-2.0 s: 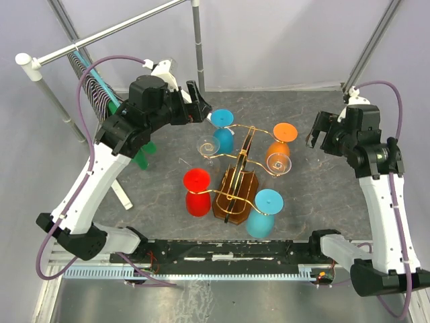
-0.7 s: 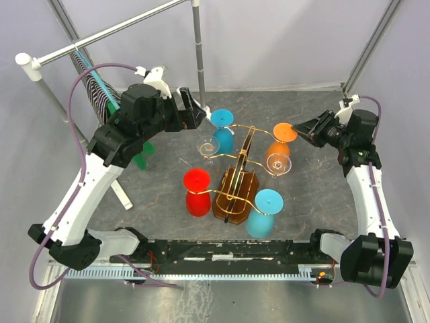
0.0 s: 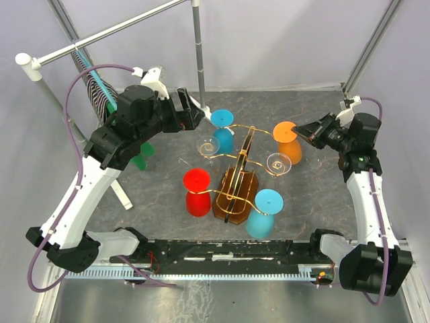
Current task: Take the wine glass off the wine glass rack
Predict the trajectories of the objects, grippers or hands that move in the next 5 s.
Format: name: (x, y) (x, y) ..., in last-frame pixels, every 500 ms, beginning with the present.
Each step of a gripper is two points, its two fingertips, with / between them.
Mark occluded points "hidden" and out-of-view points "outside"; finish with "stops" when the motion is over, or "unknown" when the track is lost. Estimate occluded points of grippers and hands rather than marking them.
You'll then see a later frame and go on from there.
orange wine glass: (288, 143) (284, 146) (272, 137) (297, 102) (332, 102) (339, 93) (338, 94) (353, 103) (343, 103) (334, 102) (331, 102)
robot's left gripper: (179, 115)/(203, 113) (179, 116)/(202, 114) (185, 118)/(207, 116) (183, 117)/(205, 114) (179, 118)/(202, 115) (181, 124)/(204, 122) (185, 123)/(207, 122) stops
robot's right gripper: (294, 129)/(294, 129) (292, 133)/(292, 133) (281, 123)/(281, 123) (300, 79)/(300, 79) (309, 102)/(309, 102) (315, 98)/(315, 98) (316, 100)/(316, 100) (330, 107)/(330, 107) (324, 112)/(324, 112) (316, 115)/(322, 108) (303, 116)/(307, 112)

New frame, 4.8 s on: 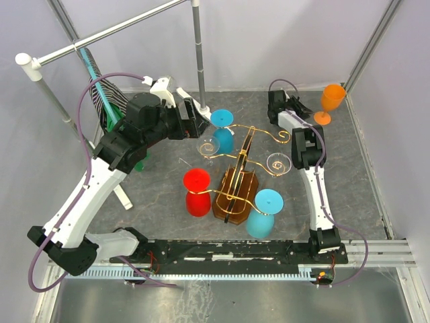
robot's left gripper: (186, 124)/(208, 123) (185, 124)/(208, 123) (180, 122)/(203, 122) (176, 122)/(198, 121) (174, 122)/(196, 121) (172, 122)/(194, 120) stops
robot's right gripper: (310, 115)/(313, 111) (290, 111)/(296, 107) (293, 79)/(304, 79) (239, 114)/(244, 116) (232, 114)/(235, 116) (228, 114)/(231, 116) (227, 116)/(229, 118) (227, 118)/(229, 119) (225, 121)/(227, 122) stops

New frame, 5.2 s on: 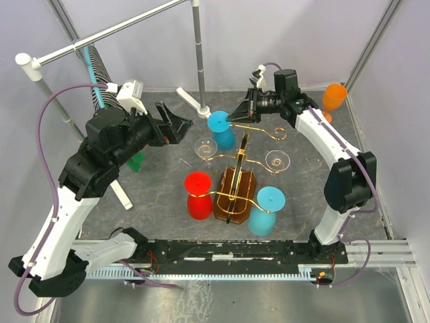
blue wine glass: (222, 131) (239, 121) (264, 104) (289, 89) (306, 81) (308, 85) (306, 89) (303, 93) (300, 95) (298, 98) (297, 98)
light blue wine glass: (266, 211) (266, 211) (266, 211) (266, 211) (264, 212) (260, 216) stops
robot's right gripper: (228, 119)/(228, 119) (242, 111)/(242, 111) (270, 85)/(270, 85) (275, 99)/(275, 99) (286, 89)/(286, 89) (293, 102)/(293, 102) (292, 107)/(292, 107) (289, 110)/(289, 110) (287, 114)/(288, 113) (280, 118)/(285, 112) (264, 125)/(271, 119)

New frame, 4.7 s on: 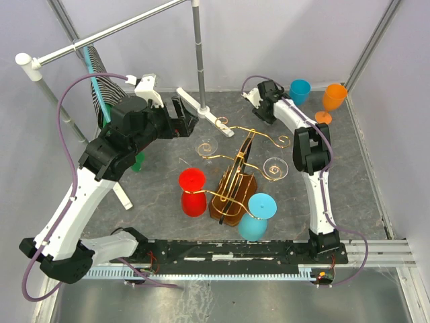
clear wine glass: (272, 177) (272, 177) (272, 177) (272, 177) (272, 177) (272, 177) (271, 177) (268, 180) (269, 182) stops
light blue wine glass: (257, 217) (257, 217) (257, 217) (258, 217) (258, 217) (258, 217) (257, 218) (252, 220) (249, 221) stops
robot's left gripper: (172, 118)/(196, 118) (169, 117)/(193, 117) (162, 119)/(186, 118) (159, 121)/(183, 121) (158, 122)/(182, 122) (157, 123)/(181, 124) stops
robot's right gripper: (271, 123)/(277, 117) (266, 102)/(275, 98) (288, 87)/(294, 88) (287, 146)/(292, 148) (283, 166)/(287, 168) (279, 167)/(280, 168) (281, 166)/(281, 166) (278, 170)/(278, 170) (278, 173)/(278, 173) (279, 179)/(279, 179) (277, 177)/(277, 177)

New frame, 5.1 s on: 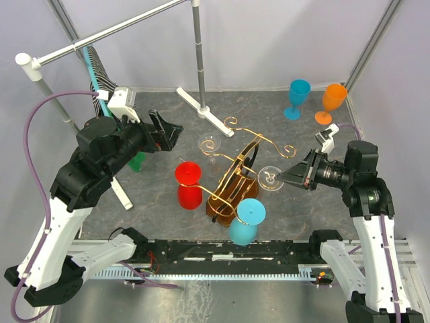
clear wine glass: (267, 184) (267, 176) (269, 169) (295, 163) (330, 159) (337, 127) (292, 116) (238, 124) (228, 123) stops
robot's left gripper: (158, 126)/(181, 126) (158, 127)/(182, 127) (155, 128)/(179, 128) (152, 129)/(176, 129) (151, 130)/(175, 130) (157, 127)/(181, 127) (174, 106)/(199, 106) (204, 103)/(226, 99) (218, 109)/(236, 102) (217, 109)/(235, 102) (219, 121)/(234, 114)
robot's right gripper: (276, 175)/(276, 175) (274, 158)/(274, 158) (278, 160)/(278, 160) (299, 154)/(299, 154) (325, 150)/(325, 150) (334, 120)/(334, 120) (284, 110)/(284, 110) (236, 150)/(236, 150) (231, 158)/(231, 158) (226, 161)/(226, 161) (227, 158)/(227, 158)

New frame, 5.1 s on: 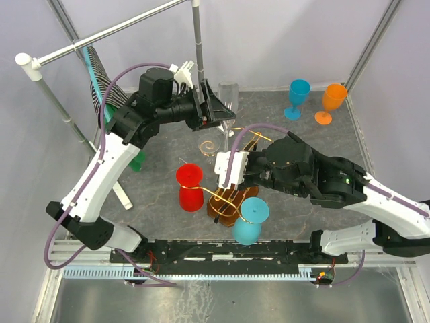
clear wine glass: (227, 120) (228, 114) (228, 112) (228, 110) (227, 111) (227, 112) (222, 111) (221, 110) (221, 110) stops
robot's left gripper: (221, 123)/(234, 116) (224, 131)/(234, 127) (228, 134)/(231, 133) (229, 134)/(230, 133) (228, 136)/(229, 136) (227, 136)/(228, 136) (222, 135)/(222, 135) (221, 135)/(222, 135) (222, 135)/(222, 135) (223, 135)/(224, 135) (216, 126)/(223, 128)
robot's right gripper: (227, 158)/(227, 158) (226, 152)/(226, 152) (223, 149)/(223, 149) (222, 148)/(222, 148) (231, 154)/(239, 136) (255, 94)/(285, 83) (231, 102)/(252, 103) (222, 95)/(238, 97) (210, 91)/(226, 93) (212, 86)/(223, 87) (216, 85)/(227, 86)

